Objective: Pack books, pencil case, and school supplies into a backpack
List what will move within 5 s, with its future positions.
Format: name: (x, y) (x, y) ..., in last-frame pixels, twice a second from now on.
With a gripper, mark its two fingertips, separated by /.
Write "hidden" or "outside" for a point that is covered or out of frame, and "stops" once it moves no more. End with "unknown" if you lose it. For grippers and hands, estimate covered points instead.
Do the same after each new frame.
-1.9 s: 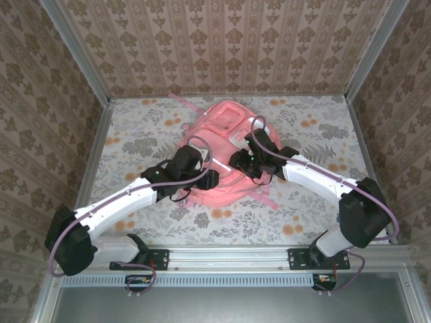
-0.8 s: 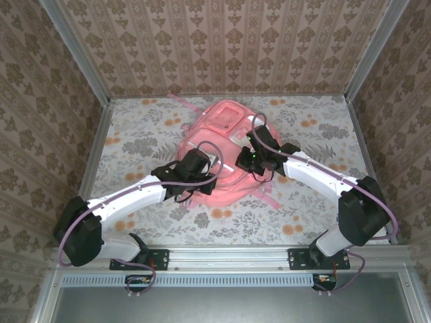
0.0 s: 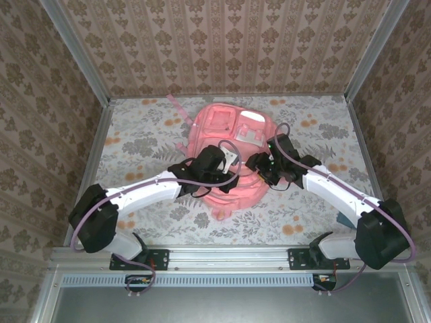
pink backpack: (231, 155) (231, 155) (228, 149) (227, 145) stops
small teal wallet: (347, 218) (347, 218) hidden hidden hidden hidden hidden (340, 210) (311, 195) (299, 190) (295, 189)
robot's left gripper: (239, 178)/(239, 178) (234, 177)/(234, 177) (201, 166)/(201, 166) (195, 156)/(195, 156) (185, 152)/(200, 155) (163, 148)/(187, 149) (162, 148)/(187, 148) (163, 148)/(187, 148) (163, 147)/(187, 147) (166, 148)/(190, 148) (167, 149)/(191, 148)
robot's right gripper: (248, 165)/(258, 173) (252, 166)/(253, 167) (254, 154)/(255, 155) (252, 145)/(253, 145) (273, 139)/(292, 146) (328, 176)/(347, 194) (340, 185)/(354, 206) (336, 186)/(350, 206) (291, 171)/(307, 186) (295, 165)/(315, 177) (291, 181)/(311, 193)

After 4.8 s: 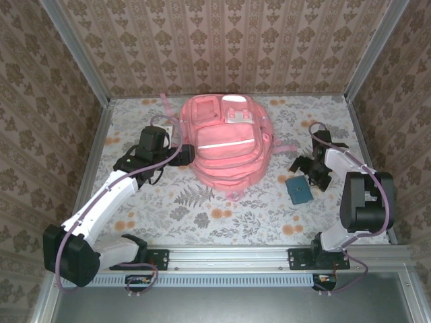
pink backpack: (226, 141) (226, 141) (226, 141) (226, 141) (226, 141) (226, 141) (227, 141) (229, 142) (232, 142) (234, 143) (240, 147)
small teal wallet: (299, 190) (288, 188) (284, 183) (284, 179) (289, 168) (289, 166) (286, 164) (270, 159) (254, 157) hidden hidden
robot's left gripper: (167, 149)/(191, 148) (168, 149)/(191, 149) (172, 146)/(195, 146) (183, 142)/(206, 145) (217, 144)/(232, 158) (230, 148)/(237, 158) (233, 146)/(233, 146) (237, 139)/(237, 139) (245, 133)/(245, 133) (246, 129)/(246, 129) (250, 128)/(250, 128)
robot's right gripper: (296, 174)/(316, 186) (280, 183)/(297, 194) (289, 185)/(298, 192) (290, 184)/(292, 185) (299, 168)/(300, 168) (298, 167)/(298, 167) (297, 167)/(297, 167) (276, 159)/(276, 159) (260, 150)/(260, 150) (243, 134)/(244, 137) (251, 135)/(253, 141)

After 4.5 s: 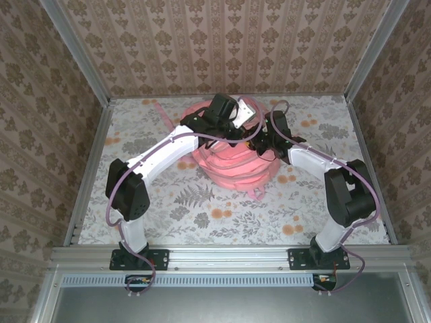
pink backpack: (234, 143) (240, 147) (245, 151) (249, 154) (250, 154) (249, 152) (246, 147) (242, 142) (240, 139) stops
robot's left gripper: (245, 129)/(245, 129) (250, 128)/(250, 128) (253, 133)/(257, 136) (221, 128)/(232, 130) (220, 146)/(229, 142) (227, 146)/(228, 145) (221, 147)/(221, 147) stops
robot's right gripper: (242, 134)/(244, 137) (251, 135)/(253, 141) (263, 146)/(263, 146) (276, 154)/(277, 157) (284, 170)/(289, 177) (277, 163)/(283, 168) (271, 139)/(279, 143) (267, 152)/(279, 154) (227, 170)/(237, 170) (231, 166)/(237, 166) (237, 167)/(238, 167)

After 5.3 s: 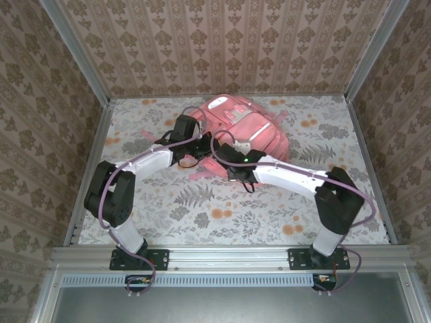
pink backpack: (239, 139) (233, 141) (226, 142) (220, 144) (219, 145) (216, 145) (212, 146) (207, 146) stops
robot's left gripper: (221, 146)/(221, 146) (215, 147)/(216, 146) (187, 154)/(195, 145) (192, 155)/(196, 148) (193, 154)/(193, 153) (179, 152)/(180, 149) (166, 162)/(171, 151) (178, 156)/(179, 152) (180, 155)/(180, 155) (178, 157)/(185, 147) (124, 150)/(142, 134)
robot's right gripper: (244, 168)/(244, 168) (250, 164)/(250, 164) (207, 163)/(207, 163) (204, 164)/(204, 164) (219, 163)/(220, 163) (235, 159)/(235, 159) (199, 169)/(200, 169) (199, 169)/(199, 169) (217, 161)/(218, 161) (227, 155)/(233, 153) (269, 129)/(297, 127)

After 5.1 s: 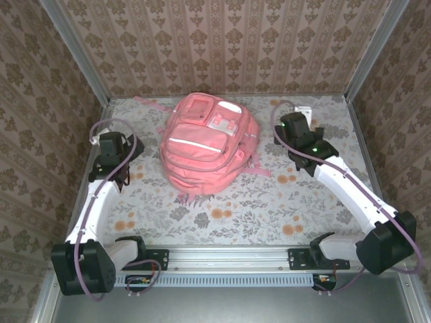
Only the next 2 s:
robot's left gripper: (112, 155)/(132, 140) (108, 167)/(131, 157) (124, 158)/(148, 155) (126, 155)/(150, 152) (124, 153)/(148, 149)
robot's right gripper: (286, 129)/(314, 130) (303, 153)/(328, 156) (295, 147)/(320, 148) (293, 149)/(317, 150) (293, 149)/(317, 150)

